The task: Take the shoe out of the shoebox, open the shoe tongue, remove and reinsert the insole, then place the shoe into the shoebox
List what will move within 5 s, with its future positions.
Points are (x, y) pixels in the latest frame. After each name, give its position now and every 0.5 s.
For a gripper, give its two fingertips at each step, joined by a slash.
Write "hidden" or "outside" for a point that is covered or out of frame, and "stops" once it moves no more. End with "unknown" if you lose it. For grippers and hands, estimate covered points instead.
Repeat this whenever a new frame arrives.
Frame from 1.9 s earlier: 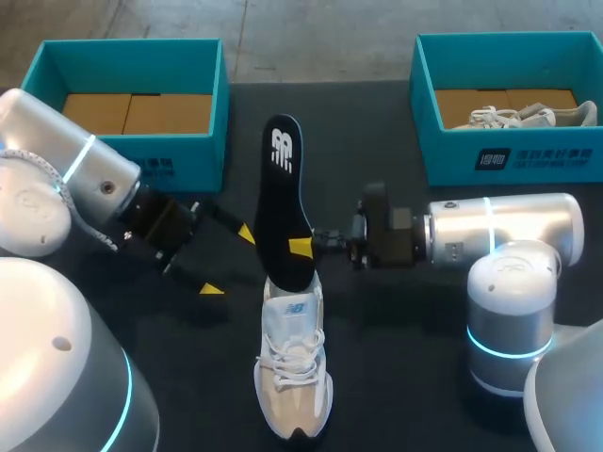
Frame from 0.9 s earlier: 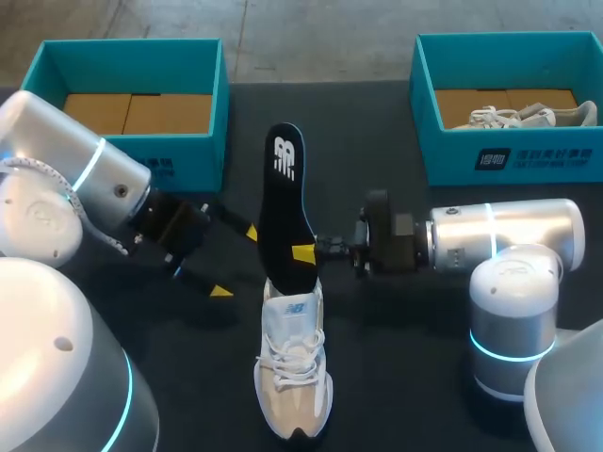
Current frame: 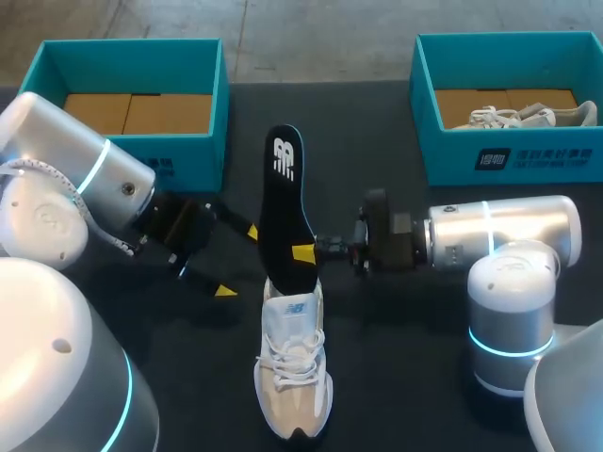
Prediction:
black insole: (286, 216) (287, 217) (288, 219) (288, 220) (288, 223) (287, 226) (288, 231) (289, 237) (290, 244) (291, 251) (291, 254)
robot's right gripper: (293, 253)/(294, 252) (295, 254)/(295, 253) (295, 255)/(295, 254) (294, 257)/(295, 256) (293, 260)/(294, 259) (293, 262)/(293, 261) (294, 267)/(294, 267) (294, 275)/(294, 274) (294, 283)/(294, 283) (295, 290)/(295, 289) (296, 297)/(296, 296)

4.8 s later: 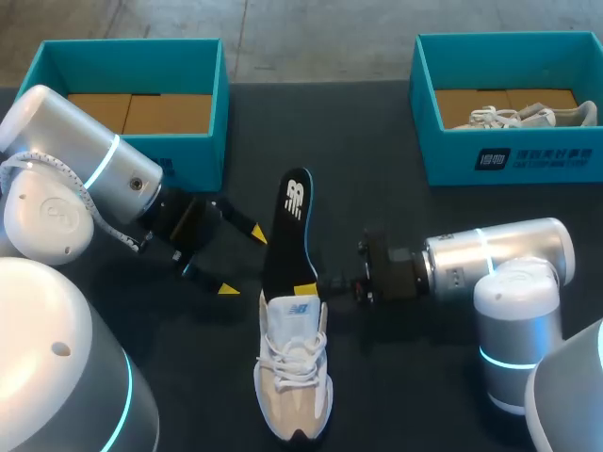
robot's right gripper: (295, 295)/(296, 294) (295, 298)/(296, 297) (293, 297)/(294, 293) (290, 292)/(290, 288) (288, 289)/(289, 283) (289, 291)/(289, 282) (287, 288)/(286, 277) (280, 283)/(279, 273) (274, 283)/(273, 273) (269, 275)/(268, 268) (270, 274)/(270, 273)

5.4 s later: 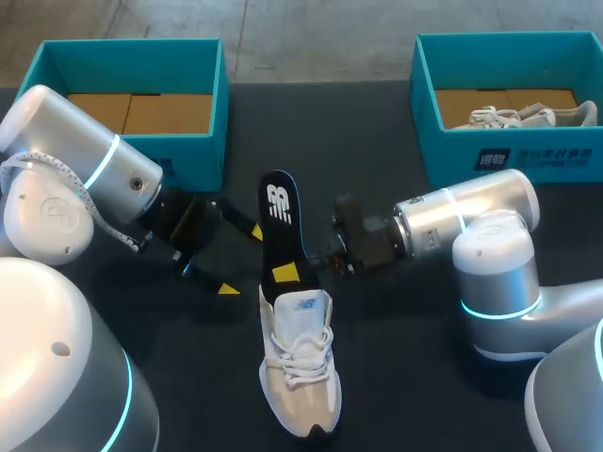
black insole: (286, 256) (288, 264) (288, 272) (287, 278) (287, 282) (286, 282) (286, 282) (287, 284) (287, 286) (290, 299) (290, 303)
robot's right gripper: (274, 276)/(274, 276) (277, 285)/(276, 284) (275, 293)/(275, 292) (277, 302)/(277, 302) (275, 303)/(275, 302) (273, 299)/(272, 294) (270, 289)/(269, 284) (268, 278)/(268, 276) (268, 280)/(268, 280) (271, 295)/(271, 295) (271, 303)/(271, 302)

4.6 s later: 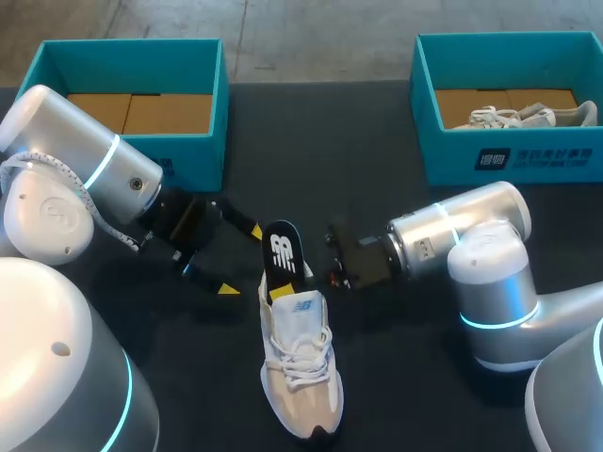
black insole: (290, 302) (290, 304) (290, 305) (290, 306) (291, 315) (291, 321) (291, 322) (292, 324) (292, 329) (294, 337) (294, 337)
robot's right gripper: (271, 299)/(272, 299) (271, 302)/(271, 300) (269, 291)/(269, 287) (268, 283)/(268, 283) (267, 291)/(267, 291) (268, 304)/(268, 304) (265, 296)/(265, 291) (266, 286)/(266, 283) (266, 293)/(266, 293) (267, 301)/(267, 301) (266, 293)/(268, 286)

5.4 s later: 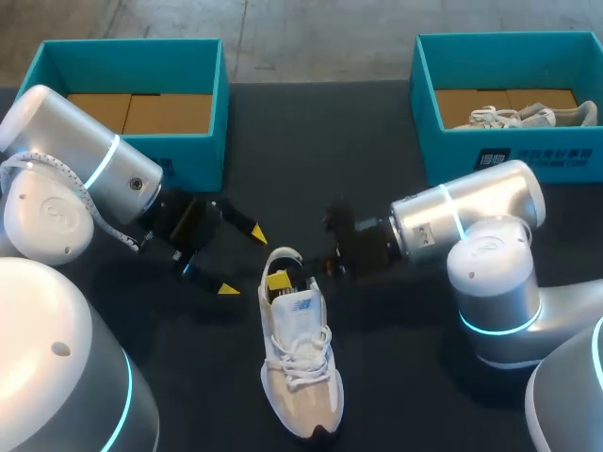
robot's left gripper: (261, 245)/(238, 290) (261, 245)/(238, 290) (261, 245)/(238, 290) (261, 245)/(238, 290) (261, 245)/(238, 290) (261, 245)/(238, 290) (261, 245)/(238, 290) (261, 245)/(238, 290) (257, 241)/(233, 285) (231, 228)/(204, 271) (210, 222)/(179, 264)
robot's right gripper: (268, 285)/(271, 279) (277, 281)/(278, 280) (272, 296)/(273, 295) (269, 293)/(271, 290) (268, 281)/(273, 272) (272, 276)/(280, 263) (281, 270)/(291, 258) (303, 277)/(317, 263) (318, 273)/(344, 255) (321, 271)/(353, 251) (319, 272)/(353, 252)

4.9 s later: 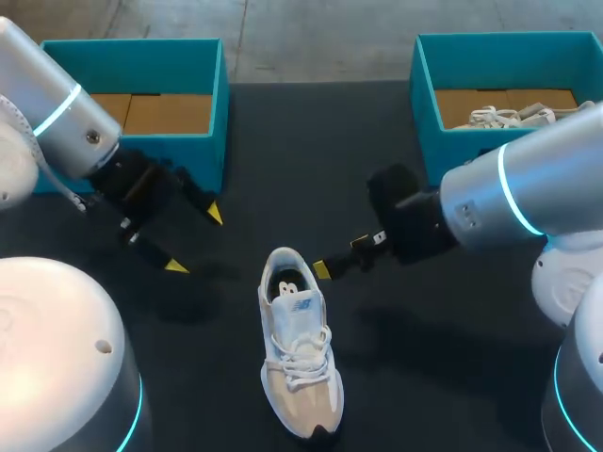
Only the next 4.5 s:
robot's left gripper: (216, 225)/(186, 268) (184, 210)/(147, 251) (165, 203)/(127, 243) (145, 192)/(105, 230) (126, 175)/(86, 212) stops
robot's right gripper: (319, 271)/(352, 251) (319, 274)/(354, 253) (288, 275)/(327, 254) (257, 277)/(302, 256) (247, 277)/(294, 256) (244, 280)/(293, 259) (259, 276)/(306, 260) (273, 272)/(283, 268) (287, 270)/(287, 270) (288, 269)/(288, 269)

